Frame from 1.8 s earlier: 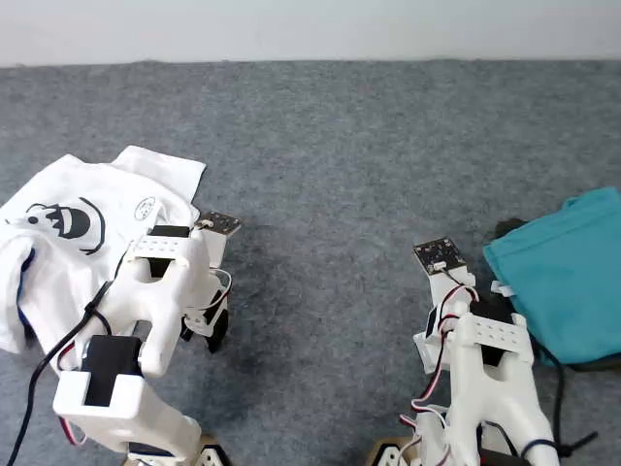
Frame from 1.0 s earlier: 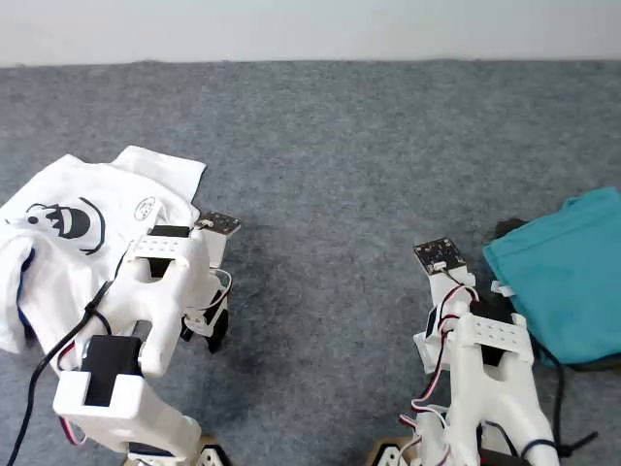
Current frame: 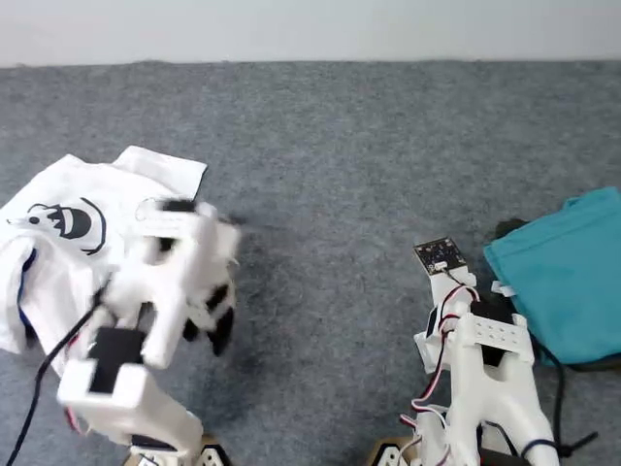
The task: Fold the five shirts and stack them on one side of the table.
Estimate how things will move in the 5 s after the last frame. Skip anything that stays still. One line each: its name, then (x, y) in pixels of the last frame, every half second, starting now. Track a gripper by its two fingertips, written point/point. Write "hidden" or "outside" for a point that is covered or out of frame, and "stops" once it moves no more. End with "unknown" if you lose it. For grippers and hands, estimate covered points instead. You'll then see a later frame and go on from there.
white printed T-shirt: (95, 241) (95, 241) (95, 241) (95, 241) (95, 243) (95, 243) (96, 233) (135, 214) (170, 203) (189, 220) (208, 227)
left gripper: (218, 355)/(189, 342) (131, 322)/(92, 324) (108, 338)/(65, 344) (108, 346)/(72, 351) (100, 352)/(76, 354) (98, 364)/(89, 363) (157, 299)/(149, 297) (227, 243)/(221, 240) (295, 206)/(289, 201) (352, 243)/(347, 234) (382, 263)/(369, 241)

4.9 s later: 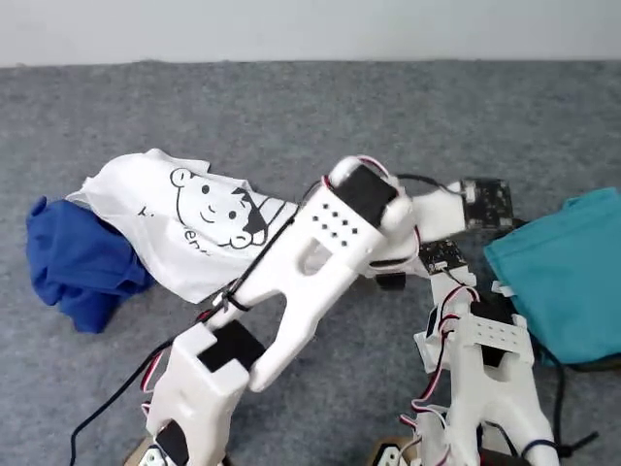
left gripper: (400, 285)/(393, 260) (309, 201)/(276, 191) (231, 233)/(195, 224) (220, 259)/(182, 249) (220, 259)/(182, 249) (220, 259)/(182, 249) (220, 288)/(178, 275) (217, 307)/(175, 289) (208, 312)/(172, 289) (212, 306)/(180, 287) (223, 307)/(190, 284)
right gripper: (444, 369)/(466, 363) (444, 348)/(468, 343) (441, 278)/(473, 275) (427, 282)/(460, 278) (423, 274)/(454, 268) (415, 266)/(442, 252) (415, 266)/(435, 254) (415, 266)/(427, 259) stops

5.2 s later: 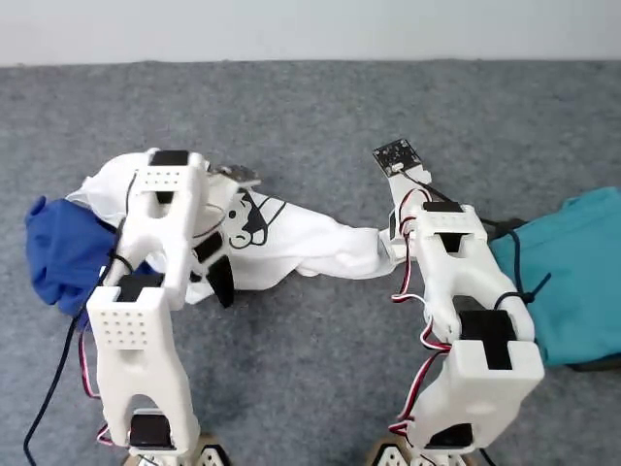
white printed T-shirt: (217, 229) (220, 225) (223, 219) (254, 216) (279, 206) (299, 218) (314, 283) (325, 279) (347, 216) (343, 214) (305, 284)
left gripper: (227, 308)/(194, 282) (217, 291)/(195, 274) (202, 256)/(195, 253) (176, 227)/(170, 222) (156, 206)/(146, 198) (121, 195)/(104, 181) (78, 239)/(62, 205) (72, 224)/(56, 190) (74, 152)/(55, 123) (109, 134)/(93, 115) (155, 182)/(144, 172)
right gripper: (418, 264)/(426, 259) (418, 264)/(426, 259) (418, 264)/(426, 259) (419, 207)/(428, 203) (447, 153)/(462, 148) (501, 147)/(524, 137) (571, 252)/(604, 230) (606, 313)/(619, 296) outside outside outside

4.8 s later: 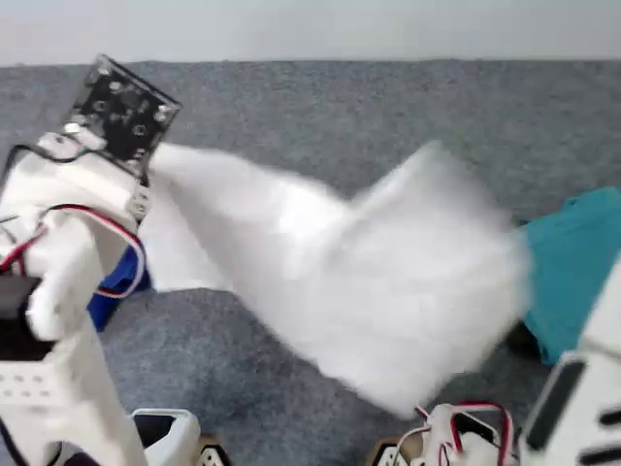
white printed T-shirt: (342, 270) (250, 306) (248, 305) (246, 305) (246, 305) (246, 305) (246, 303) (250, 297) (254, 291) (260, 277) (264, 268)
left gripper: (146, 167)/(134, 155) (170, 204)/(160, 196) (154, 219)/(146, 212) (150, 229)/(142, 222) (151, 231)/(144, 224) stops
right gripper: outside (600, 124)/(619, 131) (400, 270)/(421, 256) (300, 348)/(318, 323) (278, 347)/(296, 320) (268, 375)/(280, 347) (278, 366)/(286, 352) (286, 337)/(293, 328) (292, 307)/(299, 299) (302, 268)/(309, 261) (315, 254)/(323, 247)

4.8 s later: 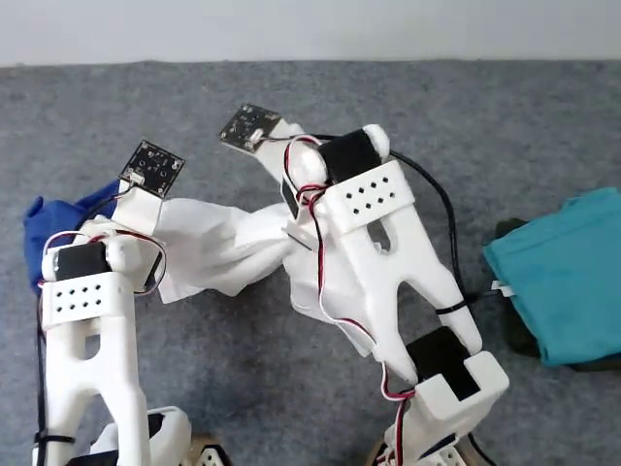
white printed T-shirt: (264, 262) (265, 276) (266, 287) (267, 287) (272, 284) (301, 268) (329, 251) (356, 237) (380, 231) (375, 236) (370, 240)
left gripper: (153, 235)/(146, 228) (153, 235)/(146, 228) (154, 236)/(146, 229) (155, 239)/(147, 232) (155, 233)/(146, 225) (152, 202)/(141, 188) (150, 170)/(135, 151) (152, 146)/(136, 122) (175, 150)/(160, 126) (169, 149)/(154, 124) (163, 148)/(147, 122)
right gripper: (310, 237)/(318, 230) (321, 280)/(329, 273) (328, 309)/(338, 300) (320, 287)/(336, 273) (338, 271)/(349, 262) (424, 241)/(442, 229) (511, 210)/(536, 196) (587, 182)/(613, 165) (619, 157)/(619, 141) (616, 163)/(619, 146) (613, 168)/(619, 152)

